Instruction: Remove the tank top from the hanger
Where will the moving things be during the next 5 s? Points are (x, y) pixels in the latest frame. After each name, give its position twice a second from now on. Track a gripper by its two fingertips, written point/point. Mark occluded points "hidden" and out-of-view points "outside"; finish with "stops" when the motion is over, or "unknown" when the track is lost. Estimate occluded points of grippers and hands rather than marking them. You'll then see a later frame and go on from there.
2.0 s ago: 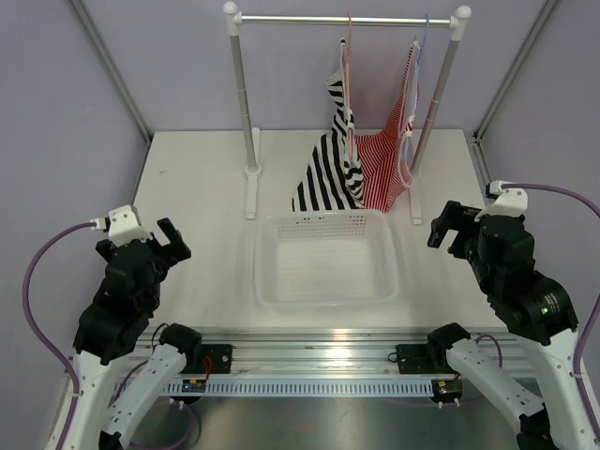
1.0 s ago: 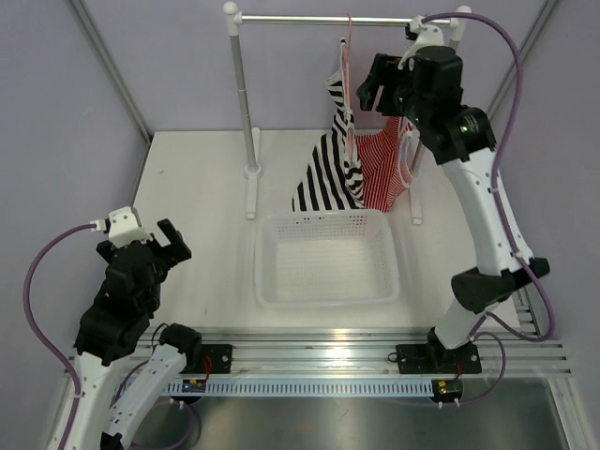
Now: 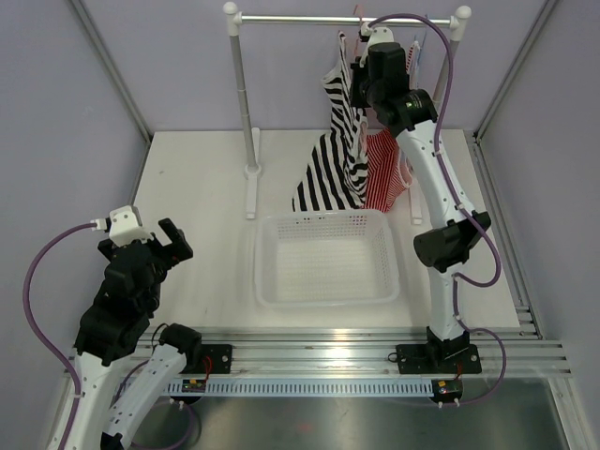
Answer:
black and white striped tank top: (336, 155) (344, 147) (365, 146) (410, 157) (468, 199) (459, 246) (452, 258) (447, 260) (445, 259) (442, 255) (434, 244)
pink hanger: (355, 84) (370, 84) (400, 93) (460, 118) (539, 179) (513, 212) (497, 231) (488, 236) (489, 238) (490, 238) (479, 246)
robot's left gripper: (143, 244)/(180, 230) (143, 244)/(181, 230) (144, 244)/(181, 230) (145, 244)/(182, 231) (158, 235)/(196, 227) (286, 188)/(320, 206) (420, 167)/(451, 197) (440, 164)/(470, 189) (448, 170)/(455, 175) (444, 155)/(444, 155) (435, 146)/(435, 146)
robot's right gripper: (354, 91)/(354, 91) (363, 79)/(363, 79) (396, 115)/(396, 115) (468, 102)/(468, 102) (529, 202)/(529, 202) (501, 230)/(501, 230) (484, 245)/(484, 245) (476, 253)/(476, 253) (479, 255)/(479, 255) (482, 254)/(482, 254) (465, 264)/(465, 264)

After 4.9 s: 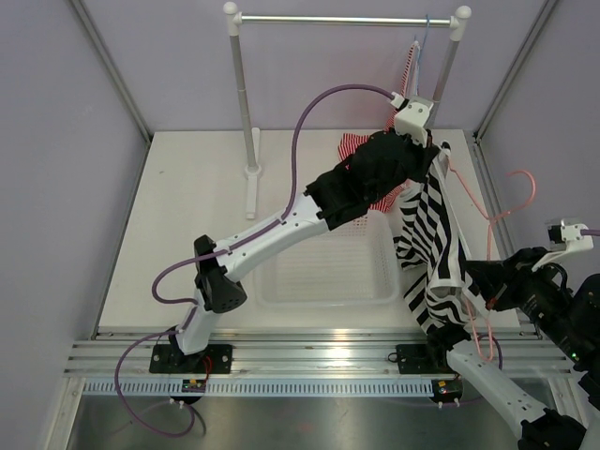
black and white striped tank top: (434, 244) (432, 244) (441, 257) (439, 261) (436, 264) (437, 276) (445, 286) (445, 287) (443, 283) stops
pink hanger: (480, 244) (475, 253) (498, 259) (498, 228) (497, 169) (518, 119) (542, 85) (552, 79) (512, 116) (439, 129) (391, 107)
robot's left gripper: (434, 145)/(434, 145) (437, 143)/(437, 143) (452, 157)/(452, 158) (456, 169)/(456, 169) (465, 199)/(465, 199) (454, 242)/(454, 242) (464, 268)/(464, 268) (446, 265)/(453, 271) (394, 222)/(427, 242) (267, 217)/(306, 222) (218, 223)/(258, 227)
robot's right gripper: (467, 261)/(467, 261) (463, 270)/(463, 270) (482, 283)/(482, 283) (482, 250)/(482, 250) (486, 199)/(486, 199) (491, 158)/(491, 158) (523, 124)/(523, 124) (530, 108)/(530, 108) (503, 153)/(503, 153) (435, 154)/(435, 154) (375, 122)/(375, 122)

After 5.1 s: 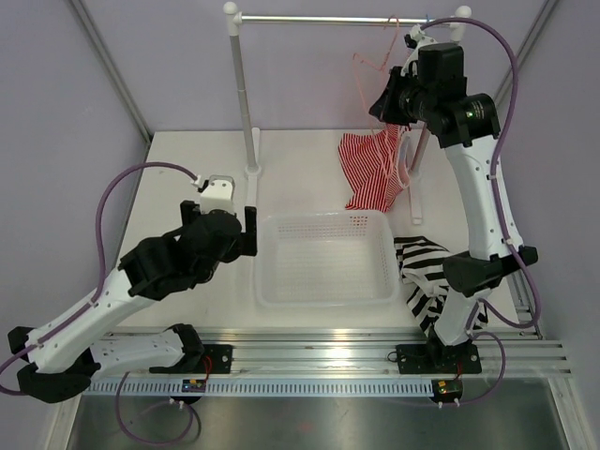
black and white striped tank top: (442, 281) (442, 281) (442, 281) (442, 281) (442, 281) (442, 281) (442, 275) (450, 239) (417, 217) (344, 242) (330, 253)
pink hanger: (382, 98) (373, 80) (365, 86) (363, 83) (363, 81) (360, 84) (367, 82) stops
robot's left gripper: (212, 226)/(252, 229) (194, 242)/(234, 246) (188, 247)/(228, 253) (172, 237)/(213, 238) (156, 239)/(194, 229) (163, 238)/(200, 229) (167, 238)/(204, 231) (166, 237)/(203, 230) (166, 237)/(203, 230) (164, 237)/(201, 230) (159, 238)/(197, 229)
robot's right gripper: (374, 111)/(374, 111) (368, 96)/(368, 96) (351, 103)/(368, 104) (371, 101)/(409, 101) (433, 221)/(472, 234) (436, 260)/(463, 283) (428, 277)/(438, 287) (451, 248)/(451, 248) (428, 224)/(428, 224) (355, 243)/(355, 243) (331, 250)/(362, 249)

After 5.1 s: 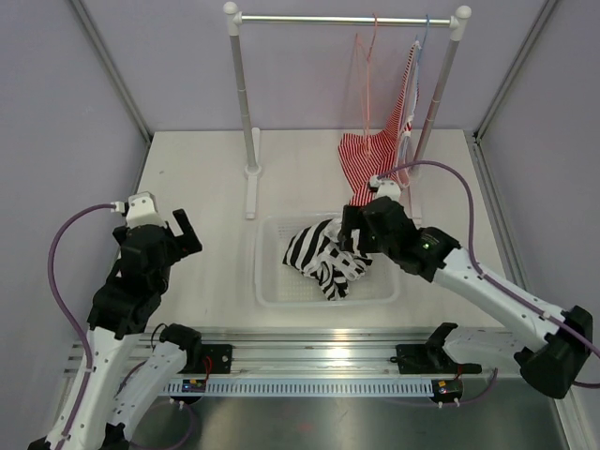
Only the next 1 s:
robot's left gripper: (153, 239)/(190, 228) (141, 244)/(179, 231) (136, 248)/(175, 236)
robot's right gripper: (342, 236)/(375, 235) (413, 228)/(454, 233) (451, 236)/(494, 242)

